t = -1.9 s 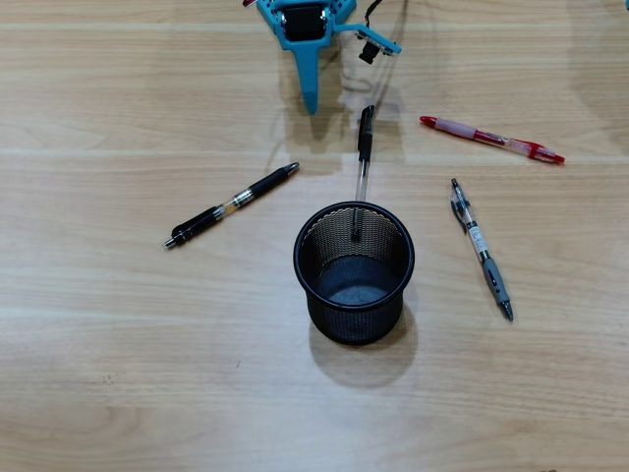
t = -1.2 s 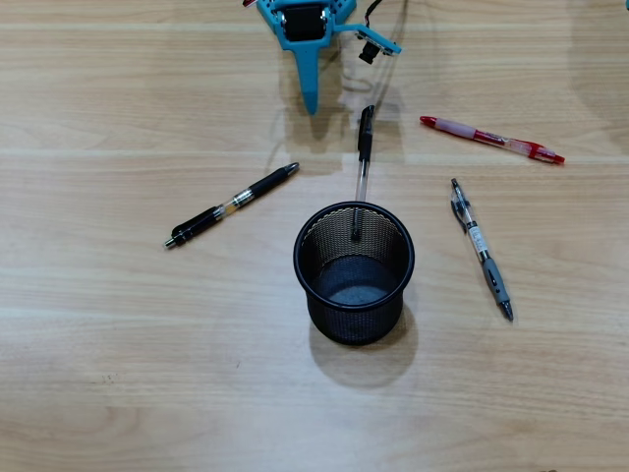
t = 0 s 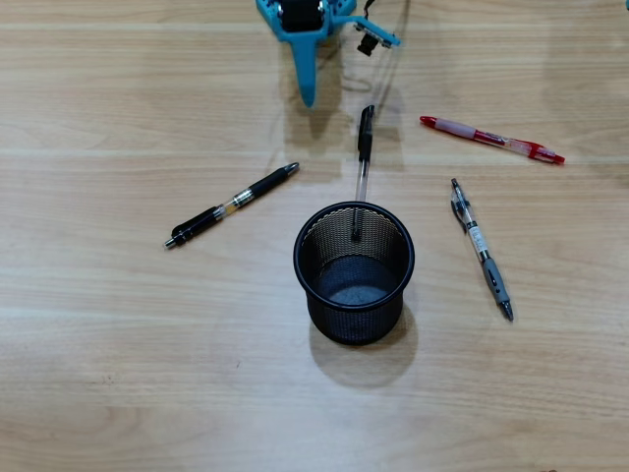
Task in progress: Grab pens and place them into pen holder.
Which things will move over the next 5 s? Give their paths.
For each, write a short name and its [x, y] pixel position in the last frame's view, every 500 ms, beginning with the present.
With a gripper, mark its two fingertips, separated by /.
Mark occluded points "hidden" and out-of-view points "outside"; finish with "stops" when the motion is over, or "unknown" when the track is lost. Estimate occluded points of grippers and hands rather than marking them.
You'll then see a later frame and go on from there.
clear pen with black cap: [363, 172] [363, 172] [363, 172] [363, 172] [363, 172] [363, 172] [363, 172] hidden hidden hidden [386, 148]
blue robot gripper: [309, 106]/[309, 103] [304, 95]/[306, 95] [320, 58]/[325, 58] [380, 81]/[387, 79] [363, 112]/[388, 109] [346, 143]/[388, 140] [339, 158]/[386, 158] [370, 160]/[387, 159] [371, 159]/[388, 158] [375, 155]/[393, 154] [379, 150]/[400, 149]

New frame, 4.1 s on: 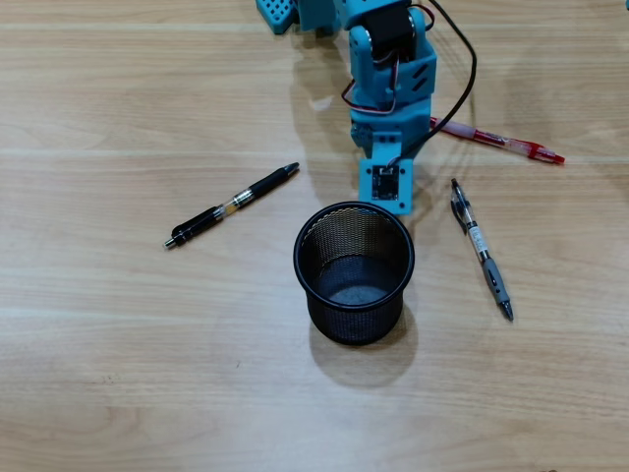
clear pen with black cap: hidden hidden [386, 148] [364, 186] [346, 223] [344, 258] [345, 285] [356, 285] stops
blue robot gripper: [371, 159]/[388, 158] [376, 154]/[395, 153] [380, 149]/[401, 147] [356, 195]/[378, 192] [337, 229]/[359, 226] [338, 220]/[357, 218] [356, 191]/[371, 190] [442, 92]/[450, 92] [509, 62]/[515, 59] [504, 99]/[510, 84] [481, 129]/[490, 100]

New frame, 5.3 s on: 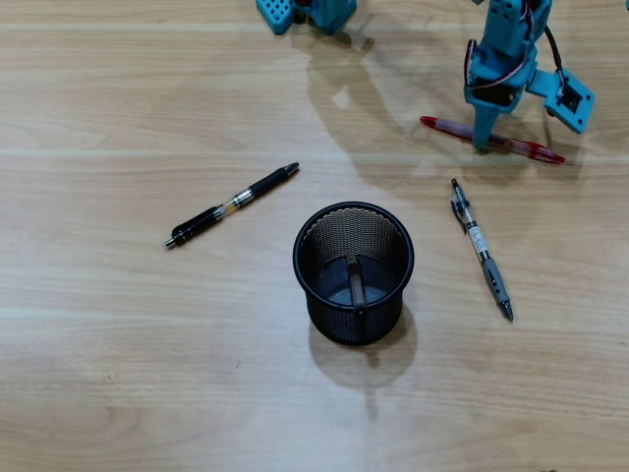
clear pen with black cap: [356, 285] [356, 285] [356, 285] [356, 285] [356, 285] [356, 285] [356, 285] [360, 284] [379, 278] stops
red pen: [492, 140] [497, 126] [507, 119] [433, 73] [371, 63] [375, 67] [339, 146] [335, 219] [360, 283] stops
blue robot gripper: [479, 148]/[490, 115] [488, 134]/[493, 117] [496, 127]/[501, 111] [419, 80]/[430, 68] [352, 73]/[371, 61] [360, 91]/[383, 88] [326, 170]/[351, 167] [314, 222]/[343, 217] [305, 221]/[350, 212] [360, 187]/[392, 182] [415, 153]/[433, 151]

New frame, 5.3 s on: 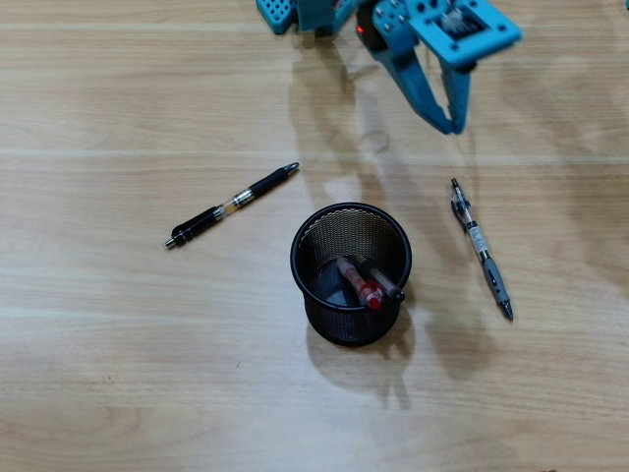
pen with gray grip: [482, 249] [482, 249] [482, 249] [484, 249] [488, 248] [496, 244] [459, 221] [377, 148] [365, 130] [363, 169] [347, 193]
blue robot gripper: [448, 133]/[458, 133] [469, 186]/[478, 185] [467, 239]/[500, 222] [469, 252]/[504, 234] [478, 252]/[504, 240] [485, 245]/[501, 238] [447, 221]/[466, 214] [361, 149]/[385, 143] [345, 142]/[373, 133] [348, 183]/[374, 178] [334, 205]/[360, 201]

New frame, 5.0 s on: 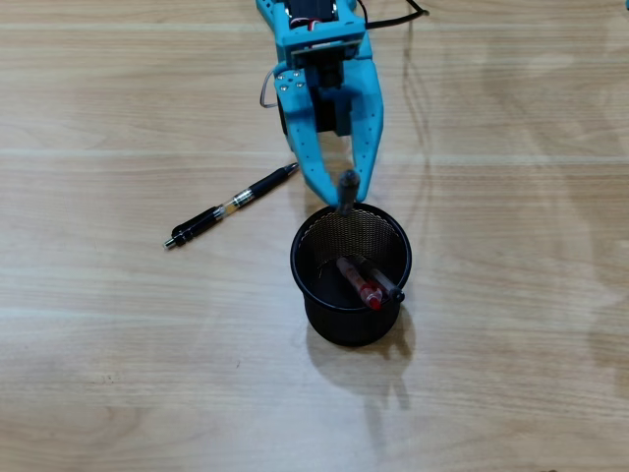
pen with gray grip: [347, 193] [335, 241] [325, 279] stops
black retractable pen: [231, 206] [231, 206] [231, 206] [231, 206] [231, 206] [231, 206] [231, 206] [231, 206] [231, 206] [231, 206] [237, 217]
blue robot gripper: [334, 205]/[360, 201] [326, 195]/[344, 193] [308, 178]/[320, 179] [257, 139]/[266, 142] [238, 154]/[247, 157] [225, 174]/[232, 179] [224, 179]/[237, 188] [229, 179]/[253, 194] [234, 178]/[268, 200] [224, 192]/[258, 217] [236, 208]/[250, 218]

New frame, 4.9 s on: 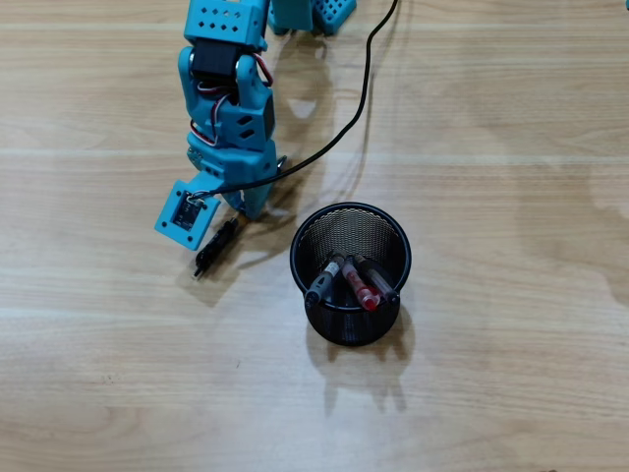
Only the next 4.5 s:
red pen: [359, 283] [359, 283] [359, 283] [359, 283] [359, 283] [359, 283] [355, 284] [346, 284] [338, 285] [340, 286]
black retractable pen: [239, 217] [228, 205] [204, 155] [254, 75] [368, 42] [428, 79] [417, 149] [391, 224] [369, 285] [364, 287]
blue robot gripper: [238, 208]/[252, 218] [228, 198]/[242, 206] [206, 148]/[221, 154] [251, 66]/[278, 76] [361, 68]/[389, 60] [414, 114]/[444, 103] [397, 167]/[430, 158] [361, 202]/[403, 192] [334, 216]/[377, 208] [341, 148]/[359, 148]

